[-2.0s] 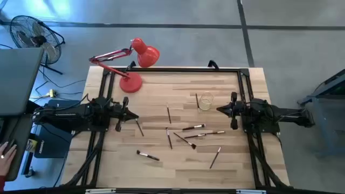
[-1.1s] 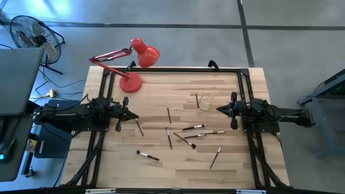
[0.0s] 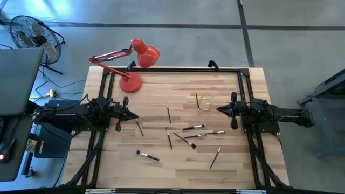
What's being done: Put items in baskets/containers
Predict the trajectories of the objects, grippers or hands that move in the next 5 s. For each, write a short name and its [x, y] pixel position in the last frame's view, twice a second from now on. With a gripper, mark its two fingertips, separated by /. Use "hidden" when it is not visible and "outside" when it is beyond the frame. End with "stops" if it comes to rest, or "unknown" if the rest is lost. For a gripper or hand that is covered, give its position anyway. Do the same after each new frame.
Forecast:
robot's left gripper: [138, 118]/[138, 118] [138, 118]/[138, 118] [139, 116]/[139, 116] [142, 106]/[142, 107] [156, 107]/[156, 107] [168, 113]/[168, 114] [170, 123]/[168, 126] [168, 127]/[166, 130] [169, 127]/[166, 130] [168, 128]/[166, 130] [166, 129]/[166, 129]

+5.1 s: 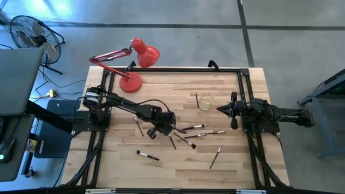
slim black makeup brush: [171, 138] [172, 132] [174, 125] [177, 120] [181, 116] [183, 113] [184, 115] [185, 116] [190, 115] [200, 112] [208, 108]
robot's left gripper: [167, 129]/[166, 129] [164, 122]/[164, 122] [165, 116]/[165, 116] [170, 115]/[170, 115] [170, 112]/[170, 112] [172, 112]/[172, 112] [172, 115]/[172, 115] [172, 117]/[172, 117] [175, 115]/[176, 117] [174, 114]/[174, 118] [169, 115]/[170, 119]
robot's right gripper: [217, 109]/[217, 109] [217, 109]/[217, 109] [217, 109]/[217, 108] [213, 111]/[213, 111] [200, 120]/[200, 120] [188, 119]/[188, 118] [184, 119]/[184, 116] [185, 115]/[185, 114] [188, 116]/[188, 116] [204, 114]/[204, 113] [209, 108]/[210, 107]

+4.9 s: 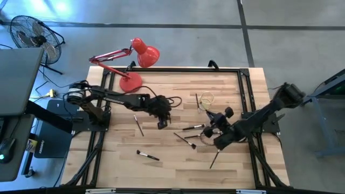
slim black makeup brush: [208, 111] [211, 97] [207, 93] [205, 93] [204, 95] [206, 98] stops
robot's left gripper: [170, 115]/[171, 119] [171, 115]/[172, 118] [171, 115]/[172, 118] [172, 115]/[172, 118] [172, 115]/[172, 119] [172, 115]/[172, 119] [172, 115]/[172, 119] [172, 115]/[172, 119] [172, 115]/[173, 119] [175, 116]/[175, 121] [181, 118]/[180, 125]
robot's right gripper: [207, 111]/[208, 111] [210, 100]/[210, 99] [205, 94]/[206, 93] [203, 94]/[204, 93] [203, 95]/[204, 94] [202, 95]/[204, 93] [197, 106]/[197, 104] [199, 115]/[199, 113] [203, 126]/[203, 122] [204, 128]/[204, 125] [205, 126]/[205, 125]

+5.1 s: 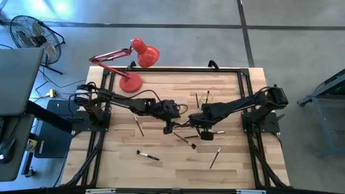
thick makeup brush with silver ferrule: [192, 124] hidden hidden hidden hidden [175, 112] [183, 106] [186, 101] [185, 102] [185, 103] [189, 103]
robot's left gripper: [181, 117]/[181, 124] [185, 114]/[185, 121] [185, 113]/[186, 119] [186, 117]/[186, 118] [179, 116]/[179, 117] [173, 114]/[173, 115] [187, 107]/[187, 108] [188, 105]/[188, 106] [188, 105]/[188, 106] [188, 107]/[188, 109] [186, 105]/[187, 110]
robot's right gripper: [204, 124]/[204, 123] [199, 116]/[199, 115] [199, 115]/[199, 115] [199, 116]/[199, 115] [208, 117]/[209, 112] [209, 124]/[211, 120] [198, 114]/[200, 111] [190, 105]/[192, 101] [188, 99]/[190, 96] [188, 99]/[189, 98] [188, 103]/[188, 102]

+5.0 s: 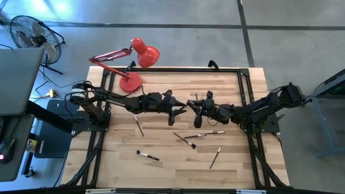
thick makeup brush with silver ferrule: [189, 103] [202, 96] [210, 95] [209, 96] stops
robot's left gripper: [186, 105]/[187, 110] [181, 104]/[182, 110] [181, 104]/[182, 109] [182, 104]/[183, 110] [181, 104]/[182, 109] [175, 98]/[178, 102] [174, 100]/[177, 103] [170, 99]/[174, 102] [167, 102]/[172, 103] [166, 100]/[170, 101] [166, 103]/[170, 104]
robot's right gripper: [188, 103]/[188, 102] [205, 92]/[205, 91] [211, 90]/[212, 89] [207, 92]/[209, 91] [206, 93]/[209, 91] [208, 116]/[208, 116] [208, 122]/[208, 122] stops

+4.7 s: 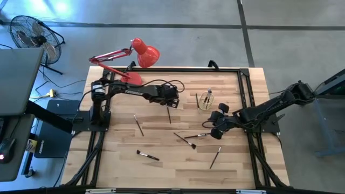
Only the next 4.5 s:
thin fine-tipped makeup brush: [169, 114] [169, 114] [168, 114] [168, 115] [168, 116] [174, 115] [177, 116] stops
robot's left gripper: [165, 100]/[170, 102] [166, 104]/[169, 105] [168, 104]/[168, 104] [175, 104]/[175, 104] [175, 104]/[175, 104] [179, 107]/[179, 107] [182, 108]/[182, 108] stops
robot's right gripper: [208, 120]/[208, 120] [208, 120]/[208, 120] [205, 120]/[205, 120] [202, 119]/[202, 119] [202, 119]/[202, 119] [193, 118]/[193, 118] [186, 116]/[187, 112] [179, 117]/[179, 113] [176, 116]/[176, 113] [177, 115]/[177, 115]

